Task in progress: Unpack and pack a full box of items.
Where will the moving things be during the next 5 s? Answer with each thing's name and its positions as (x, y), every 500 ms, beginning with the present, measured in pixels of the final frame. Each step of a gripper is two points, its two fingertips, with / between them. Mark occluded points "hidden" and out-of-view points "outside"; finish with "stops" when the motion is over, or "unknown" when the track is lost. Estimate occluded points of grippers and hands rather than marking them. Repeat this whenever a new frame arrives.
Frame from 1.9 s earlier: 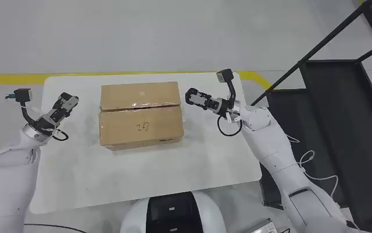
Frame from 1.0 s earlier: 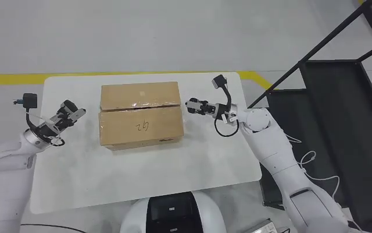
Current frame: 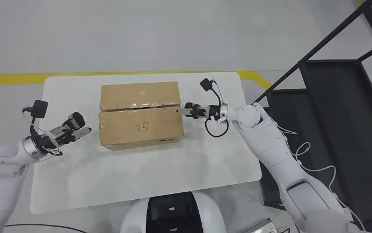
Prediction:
brown cardboard box: (141, 115) (141, 115) (141, 115) (141, 115) (142, 122) (142, 125) stops
robot's left gripper: (85, 116)/(90, 131) (94, 122)/(98, 136) (85, 114)/(74, 120) (79, 110)/(70, 114) (81, 110)/(72, 113) (82, 111)/(75, 116) (83, 113)/(78, 118) (84, 114)/(78, 119) stops
robot's right gripper: (178, 111)/(185, 109) (180, 116)/(184, 114) (177, 109)/(183, 109) (174, 115)/(178, 114) (172, 142)/(170, 136) (168, 171)/(174, 158) (162, 170)/(174, 154) (168, 163)/(165, 152) (169, 111)/(171, 120) (170, 94)/(174, 111) (171, 80)/(169, 96)

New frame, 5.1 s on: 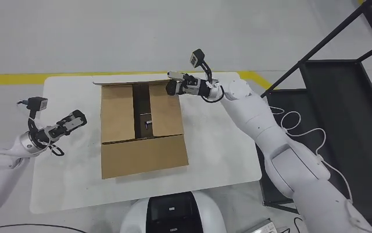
brown cardboard box: (142, 126) (142, 116) (142, 117) (142, 119) (141, 116) (141, 116) (141, 116) (151, 118) stops
black T-handle wrench: (148, 114) (148, 114) (148, 114) (148, 114) (148, 115) (148, 115) (148, 115) (156, 117) (156, 117) hidden hidden
small metal fitting: (149, 123) (149, 123) (149, 123) (148, 124) (148, 125) (148, 125) hidden (156, 127) stops
robot's left gripper: (86, 114)/(80, 121) (89, 119)/(84, 125) (90, 119)/(86, 126) (91, 118)/(86, 125) (88, 112)/(81, 118) (88, 106)/(83, 108) (98, 97)/(98, 97) (112, 95)/(114, 96) (96, 93)/(95, 91) (79, 96)/(73, 98) (69, 98)/(60, 104)
robot's right gripper: (170, 73)/(167, 89) (163, 52)/(169, 65) (159, 58)/(173, 69) (153, 60)/(168, 70) (139, 93)/(151, 99) (129, 105)/(142, 109) (141, 123)/(148, 125) (141, 123)/(148, 125) (141, 123)/(148, 125) (134, 115)/(152, 122) (120, 125)/(139, 130)

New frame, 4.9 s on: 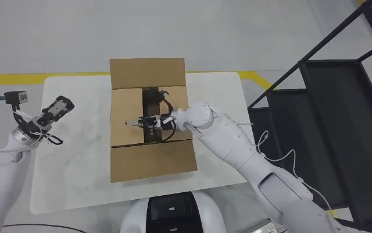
robot's left gripper: (71, 98)/(63, 103) (59, 95)/(40, 104) (55, 98)/(31, 107) (86, 107)/(78, 106) (108, 111)/(110, 109) (89, 93)/(85, 95) (114, 102)/(112, 124) (149, 105)/(158, 116) (160, 100)/(172, 96) (166, 95)/(171, 86) (181, 90)/(175, 79)
robot's right gripper: (126, 123)/(146, 128) (93, 139)/(108, 136) (77, 144)/(103, 139) (72, 137)/(92, 132) (98, 124)/(107, 117) (141, 121)/(142, 113) (179, 114)/(176, 110) (196, 118)/(190, 117) (193, 124)/(187, 124) (185, 132)/(179, 131) (184, 139)/(177, 132)

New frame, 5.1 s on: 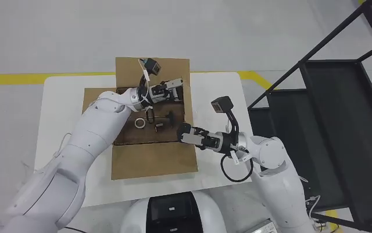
robot's left gripper: (186, 91)/(180, 81) (198, 94)/(199, 88) (169, 77)/(164, 73) (118, 100)/(103, 105) (70, 100)/(36, 104) (59, 99)/(22, 102) stops
robot's right gripper: (184, 139)/(178, 132) (185, 119)/(191, 122) (198, 108)/(205, 118) (196, 109)/(208, 121) (189, 111)/(204, 123) (168, 120)/(187, 121) (145, 126)/(172, 119) stops

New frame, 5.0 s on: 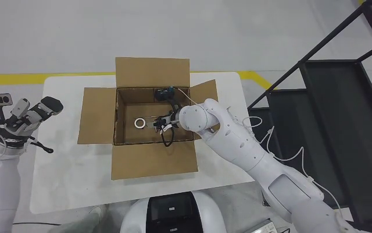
white tape roll: (139, 123) (139, 123) (139, 123) (139, 123) (139, 123) (139, 123) (139, 123) (140, 128) (141, 140) stops
black T-handle wrench: (158, 118) (158, 118) (158, 118) (158, 118) (158, 118) (158, 118) (158, 118) (155, 118) (148, 118) stops
robot's right gripper: (145, 126)/(173, 119) (145, 126)/(173, 119) (147, 124)/(175, 117) (151, 123)/(180, 116) (162, 120)/(176, 117) (161, 117)/(175, 115) (163, 119)/(177, 117) (164, 121)/(177, 119) (165, 120)/(166, 119) (162, 117)/(163, 117) (159, 119)/(171, 117)

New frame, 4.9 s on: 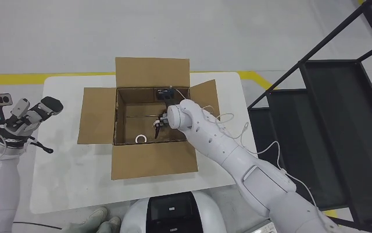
robot's right gripper: (158, 119)/(172, 117) (157, 120)/(172, 117) (157, 120)/(172, 118) (163, 120)/(163, 120) (158, 118)/(159, 117) (154, 120)/(163, 117) (147, 126)/(173, 111) (143, 132)/(166, 115) stops

